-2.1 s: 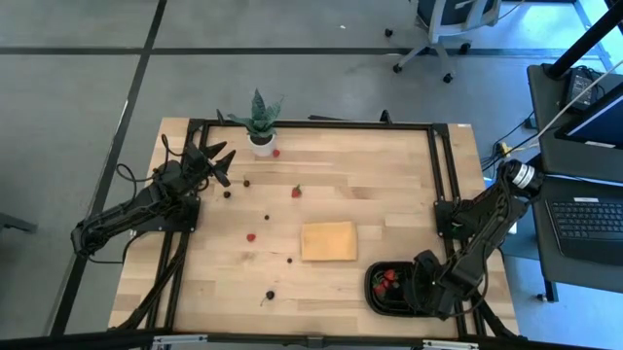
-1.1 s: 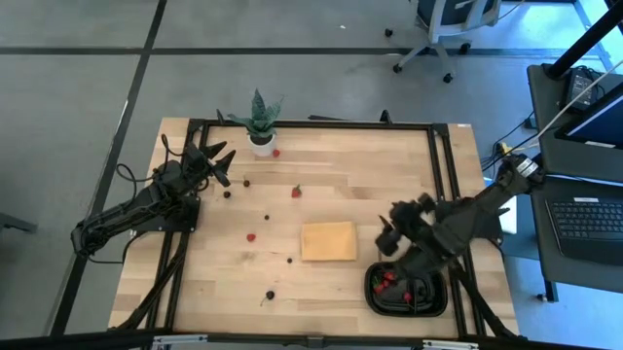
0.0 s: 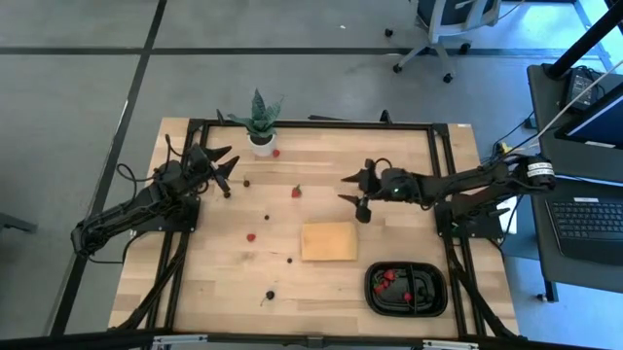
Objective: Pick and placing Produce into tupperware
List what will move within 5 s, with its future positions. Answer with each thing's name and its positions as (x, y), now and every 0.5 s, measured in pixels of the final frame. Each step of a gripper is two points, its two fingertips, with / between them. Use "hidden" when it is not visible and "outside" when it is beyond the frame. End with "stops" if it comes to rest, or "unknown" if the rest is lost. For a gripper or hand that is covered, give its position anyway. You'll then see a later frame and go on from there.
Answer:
robot's left gripper: (232, 148)/(239, 156) (244, 168)/(246, 181) (257, 166)/(260, 180) (274, 173)/(276, 186) (275, 174)/(277, 187) (278, 176)/(278, 195) (277, 177)/(279, 196) (289, 220)/(280, 241) (285, 260)/(279, 280) (282, 270)/(282, 290) (279, 276)/(279, 294)
robot's right gripper: (338, 195)/(341, 181) (357, 193)/(359, 181) (356, 192)/(358, 179) (356, 193)/(358, 180) (356, 193)/(358, 180) (357, 195)/(359, 182) (357, 195)/(359, 182) (357, 195)/(359, 182) (357, 195)/(359, 182) (359, 199)/(361, 187) (360, 201)/(363, 189)

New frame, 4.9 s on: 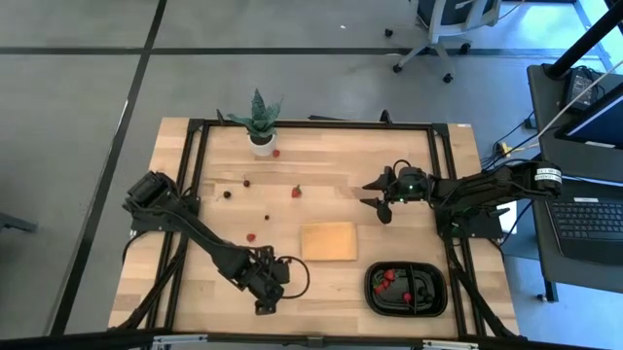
dark cherry with stem: hidden hidden hidden hidden hidden hidden hidden hidden (367, 267) (379, 273) (387, 278)
robot's left gripper: (279, 274)/(280, 293) (273, 283)/(274, 301) (272, 283)/(272, 302) (270, 284)/(271, 299) (270, 286)/(270, 295) (270, 286)/(271, 294) (294, 283)/(293, 291) (342, 258)/(339, 266) (373, 262)/(369, 269) (382, 272)/(378, 279) (392, 277)/(388, 284)

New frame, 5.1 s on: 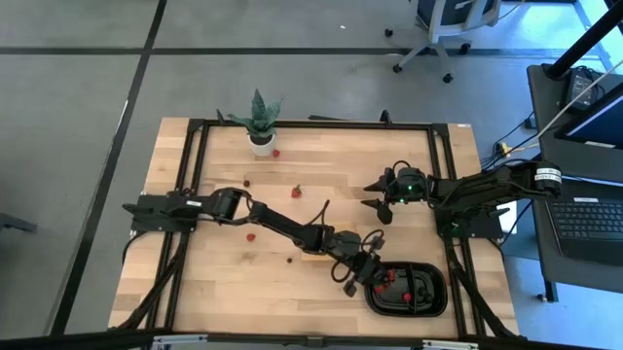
robot's left gripper: (391, 277)/(387, 284) (389, 277)/(385, 284) (390, 274)/(385, 282) (364, 248)/(361, 256) (318, 244)/(316, 252) (303, 254)/(302, 263) (287, 258)/(287, 266) (287, 254)/(287, 262) (293, 248)/(294, 257) (292, 253)/(292, 261) (290, 256)/(290, 264)

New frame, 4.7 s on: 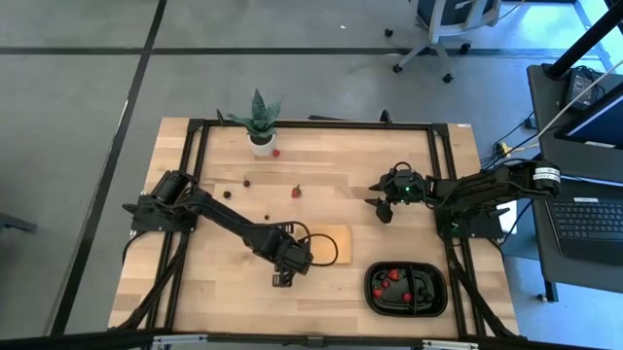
small dark blueberry: hidden hidden hidden hidden hidden hidden (373, 271) (377, 277) (377, 279) stops
robot's left gripper: (292, 253)/(292, 262) (291, 256)/(290, 264) (292, 257)/(292, 261) (289, 255)/(289, 258) (318, 255)/(318, 258) (359, 262)/(358, 265) (380, 272)/(378, 275) (380, 275)/(379, 278) (382, 274)/(380, 279) (379, 271)/(375, 278) (337, 229)/(334, 239)

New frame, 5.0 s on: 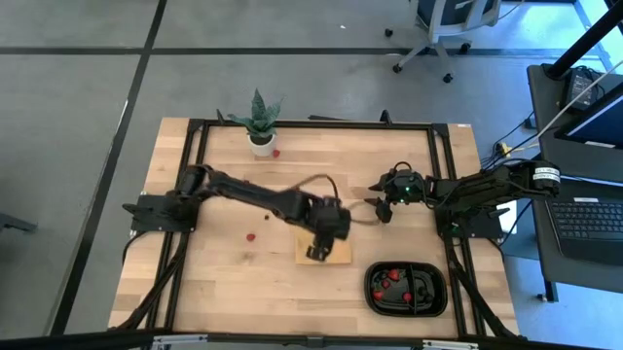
small dark blueberry: (267, 217) (267, 217) hidden hidden hidden hidden hidden hidden (349, 255) (379, 268) (381, 272)
robot's left gripper: (337, 229)/(334, 239) (283, 206)/(285, 216) (262, 210)/(266, 219) (266, 210)/(271, 218) (267, 213)/(270, 219) (268, 215)/(269, 217) (275, 217)/(276, 220) (320, 235)/(319, 238) (352, 252)/(350, 256) (383, 269)/(382, 273) (386, 274)/(384, 277)

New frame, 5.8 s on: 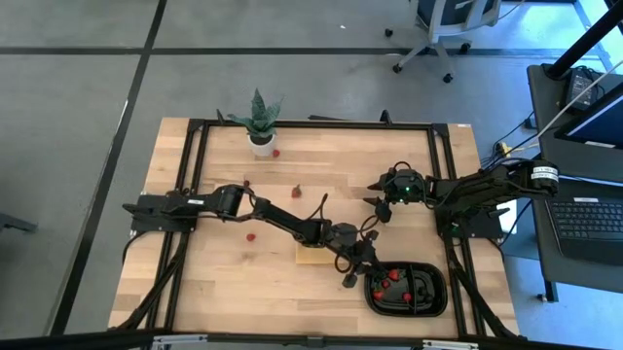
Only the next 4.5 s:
robot's left gripper: (386, 272)/(385, 275) (386, 272)/(385, 275) (386, 273)/(384, 276) (386, 272)/(383, 278) (382, 266)/(378, 275) (323, 203)/(324, 213) (305, 178)/(307, 188) (295, 170)/(297, 179) (293, 177)/(295, 185) (292, 173)/(297, 189)

